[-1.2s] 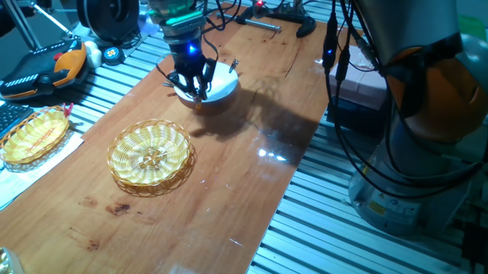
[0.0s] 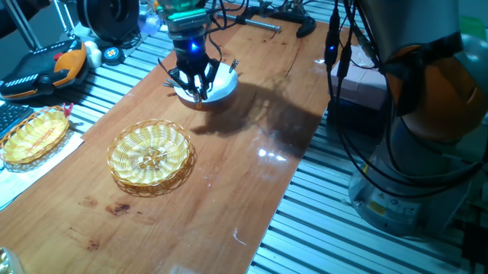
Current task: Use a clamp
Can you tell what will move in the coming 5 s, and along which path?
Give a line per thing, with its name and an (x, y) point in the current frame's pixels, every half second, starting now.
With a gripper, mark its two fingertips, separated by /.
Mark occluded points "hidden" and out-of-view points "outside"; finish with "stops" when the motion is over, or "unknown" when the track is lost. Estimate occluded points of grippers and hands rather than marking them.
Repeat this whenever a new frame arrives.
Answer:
yellow clothespin: (198, 100) (193, 104) (187, 108) (181, 113) (179, 116) (178, 117) (178, 118) (180, 121) stops
gripper: (199, 99)/(202, 99) (196, 101)/(199, 100) (185, 107)/(188, 107) (180, 111)/(183, 111) (177, 113)/(180, 113) (176, 114)/(179, 114) (176, 115)/(179, 115) (177, 118)/(180, 118) stops

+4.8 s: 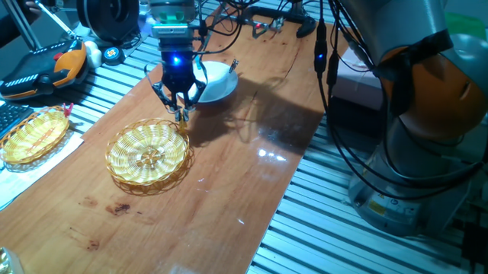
round yellow wicker basket: (147, 152) (147, 152) (148, 154) (149, 156) (153, 159) stops
gripper: (180, 119)/(183, 119) (180, 120)/(183, 120) (180, 121)/(183, 121) (179, 122)/(182, 122) (178, 124)/(181, 124) (177, 124)/(180, 124) (170, 122)/(183, 123) (166, 116)/(184, 115) (171, 109)/(183, 108) (180, 94)/(180, 94) (188, 78)/(188, 78)

